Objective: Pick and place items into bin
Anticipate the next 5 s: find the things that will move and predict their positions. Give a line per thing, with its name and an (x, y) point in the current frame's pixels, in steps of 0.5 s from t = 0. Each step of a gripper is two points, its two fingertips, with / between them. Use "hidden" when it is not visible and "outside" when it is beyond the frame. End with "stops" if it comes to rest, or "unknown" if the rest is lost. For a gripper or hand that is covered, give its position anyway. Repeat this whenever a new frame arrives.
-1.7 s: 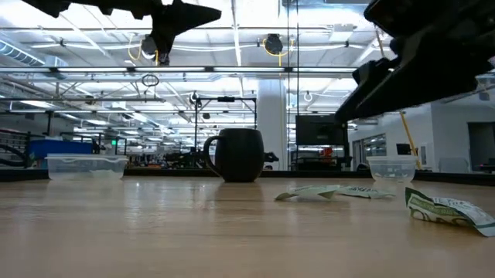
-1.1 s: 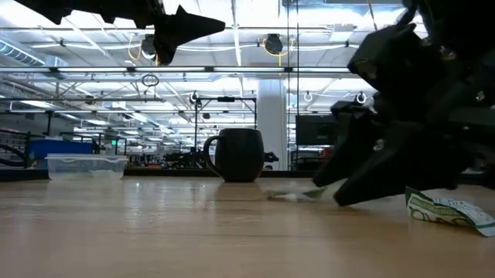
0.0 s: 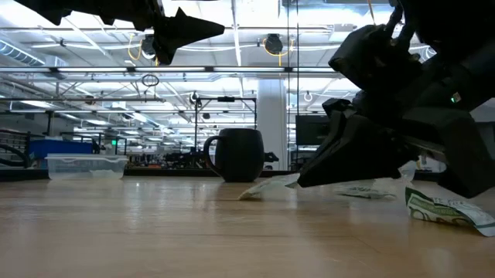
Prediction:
folded paper banknote: (272, 185) (277, 191) (277, 191) (274, 189) (279, 199) (278, 200) (269, 184) (256, 156) (290, 98) (334, 90) (362, 125)
crumpled green-edged banknote: (450, 212) (450, 212) (450, 212) (450, 212) (450, 212) (457, 213) (461, 213) stops
robot's left gripper: (225, 27)/outside (224, 30)/outside (224, 31)/outside (224, 31)/outside (223, 34)/(222, 3) stops
robot's right gripper: (299, 187)/(299, 186) (315, 204)/(310, 200) (314, 192)/(295, 178) (307, 175)/(294, 170) (287, 135)/(284, 136) (285, 193)/(266, 186) (283, 209)/(273, 202) (270, 191)/(269, 190) (293, 105)/(293, 105) (349, 80)/(350, 80) (379, 131)/(380, 131)

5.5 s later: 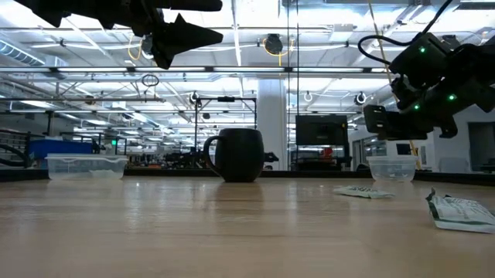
folded paper banknote: (376, 147) (385, 164) (391, 174) stops
robot's left gripper: (224, 36)/(223, 5) (226, 48)/(231, 23) (283, 86)/(292, 66) (287, 115)/(297, 103) (317, 148)/(330, 139) (323, 155)/(334, 149) (313, 134)/(319, 122) (338, 131)/(350, 124) (361, 161)/(375, 159) (350, 189)/(362, 194) (347, 194)/(353, 196)
robot's right gripper: (382, 138)/(390, 139) (336, 105)/(343, 111) (348, 3)/(343, 17) outside outside outside outside outside outside outside outside

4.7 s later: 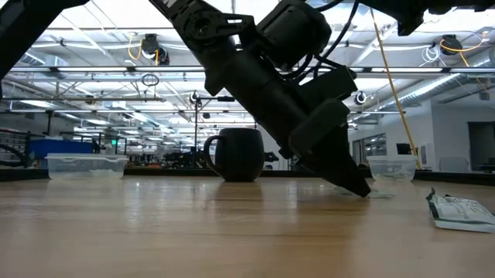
folded banknote with writing: (365, 192) (355, 185) (305, 159) (228, 127) (136, 122) (112, 135) (105, 153) (99, 168) stops
crumpled green-edged banknote: (461, 213) (461, 213) (461, 213) (461, 213) (461, 213) (461, 213) (461, 213) (461, 213) (461, 213) (459, 214) (433, 208)
robot's left gripper: (347, 193)/(358, 198) (337, 191)/(339, 192) (301, 154)/(301, 154) (219, 118)/(219, 117) (135, 113)/(137, 113) (101, 137)/(104, 137) (98, 139)/(110, 139) (166, 86)/(173, 72) (172, 15)/outside (183, 23)/outside (184, 23)/outside
robot's right gripper: outside outside outside outside outside outside outside (380, 10)/(362, 25) (423, 111)/(392, 126) (449, 175)/(411, 189) (433, 225)/(397, 229)

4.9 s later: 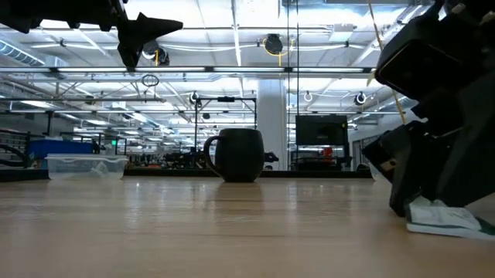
crumpled green-edged banknote: (449, 219) (371, 164) (339, 107) (365, 122) (384, 153) (389, 166) (390, 167) (390, 169) (391, 169) hidden hidden
robot's left gripper: (184, 23)/outside (183, 24)/outside (183, 28)/outside (197, 44)/(196, 17) (234, 46)/(235, 15) (294, 80)/(298, 47) (360, 113)/(358, 105) (455, 133)/(474, 147) outside outside outside
robot's right gripper: (436, 218)/(398, 225) (377, 184)/(376, 184) (330, 105)/(330, 105) (375, 113)/(375, 113) (392, 153)/(393, 152) (354, 137)/(362, 137) (335, 96)/(338, 102) (337, 91)/(339, 97) (336, 91)/(339, 97) (340, 99)/(342, 105) (347, 113)/(350, 120)

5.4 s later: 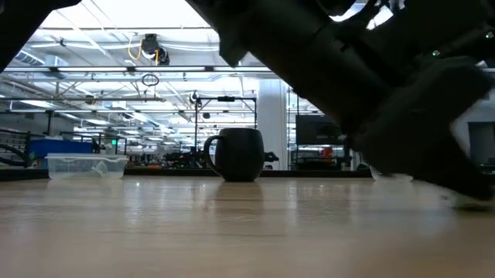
folded yellowish banknote: (472, 201) (351, 146) (230, 92) (143, 105) (115, 129) (109, 159) (107, 168) stops
robot's left gripper: (483, 180)/(484, 181) (385, 125)/(385, 125) (242, 68)/(242, 68) (138, 95)/(138, 95) (114, 117)/(115, 117) (117, 126)/(121, 124) (123, 15)/(117, 7) outside outside (97, 53)/(91, 49) (109, 72)/(105, 69)
robot's right gripper: (345, 109)/(348, 116) (352, 99)/(352, 107) (361, 94)/(359, 103) (358, 88)/(356, 98) (357, 85)/(354, 94) (357, 85)/(354, 94) (376, 32)/(366, 47) (435, 11)/(415, 27) (451, 31)/(429, 45) (408, 73)/(397, 81) (401, 82)/(391, 90)

